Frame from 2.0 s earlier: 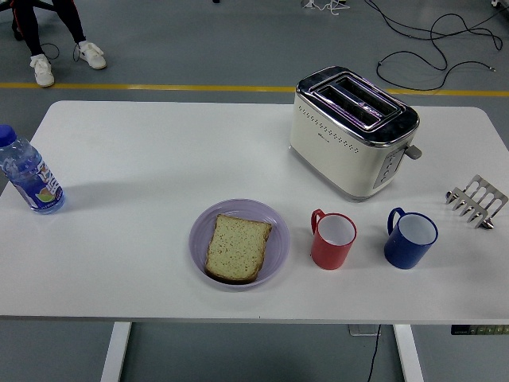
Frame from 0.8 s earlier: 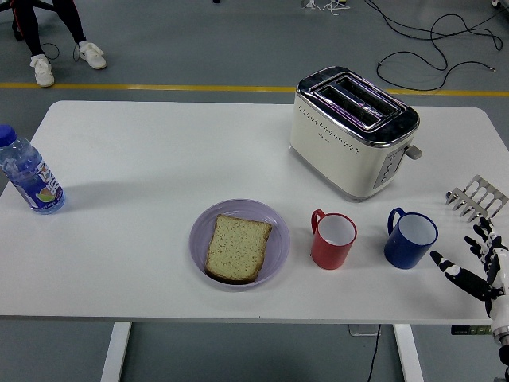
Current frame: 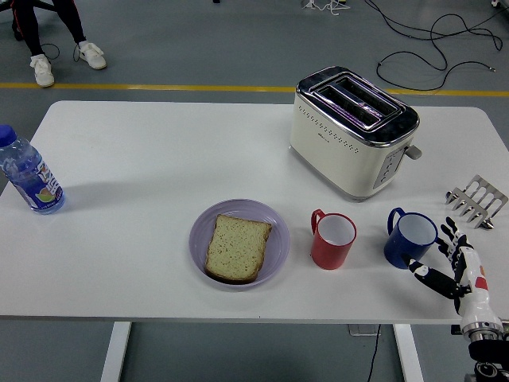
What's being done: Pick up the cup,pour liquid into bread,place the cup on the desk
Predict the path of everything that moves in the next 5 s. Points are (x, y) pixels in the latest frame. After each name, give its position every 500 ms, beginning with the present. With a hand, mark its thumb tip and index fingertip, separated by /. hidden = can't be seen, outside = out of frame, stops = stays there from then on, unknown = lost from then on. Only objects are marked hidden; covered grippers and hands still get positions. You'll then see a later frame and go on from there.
blue mug: (410, 240) (410, 240) (411, 236) (411, 236) (411, 236) (412, 236) (423, 230) (433, 204) (428, 163) (350, 144) (303, 150)
five-fingered robot hand: (404, 256)/(447, 218) (395, 251)/(438, 214) (396, 244)/(441, 209) (385, 241)/(430, 208) (386, 236)/(431, 206) (387, 236)/(426, 210) (400, 226)/(436, 205) (410, 199)/(448, 179) (400, 164)/(444, 138) (324, 159)/(362, 111) (291, 177)/(293, 125)

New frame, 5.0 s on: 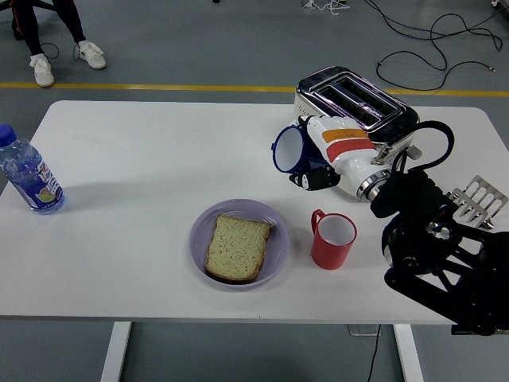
blue mug: (303, 150) (282, 171) (269, 179) (267, 178) (270, 169) (312, 133) (387, 120) (423, 140) (437, 174) (438, 205) (431, 216)
five-fingered robot hand: (291, 177)/(293, 125) (279, 194)/(259, 150) (272, 200)/(242, 163) (271, 199)/(241, 163) (266, 191)/(249, 146) (290, 148)/(317, 96) (361, 122)/(401, 87) (397, 143)/(440, 111) (411, 177)/(453, 150) (414, 206)/(455, 182) (407, 217)/(448, 194)

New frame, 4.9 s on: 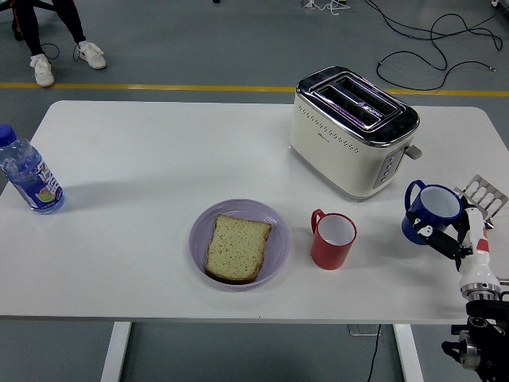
blue mug: (432, 213) (429, 228) (427, 229) (428, 235) stops
five-fingered robot hand: (408, 214)/(449, 191) (404, 230)/(445, 205) (403, 231)/(443, 206) (404, 236)/(444, 211) (403, 238)/(444, 213) (405, 238)/(439, 209) (404, 238)/(441, 203) (403, 240)/(444, 201) (403, 238)/(444, 194) (408, 223)/(451, 175) (428, 182)/(485, 133)

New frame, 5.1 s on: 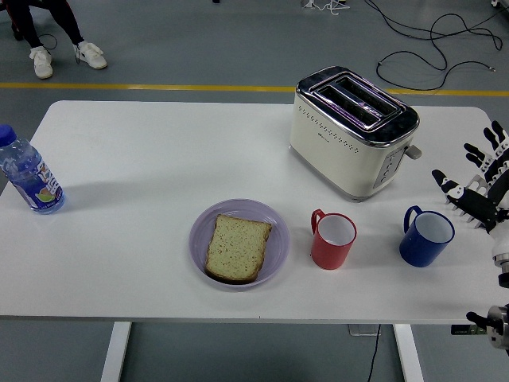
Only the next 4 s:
five-fingered robot hand: (434, 172)/(494, 123) (491, 135)/(507, 92) (498, 155)/(507, 123) (499, 168)/(507, 137) (502, 173)/(507, 142) (504, 169)/(507, 138) (507, 167)/(507, 137) outside outside

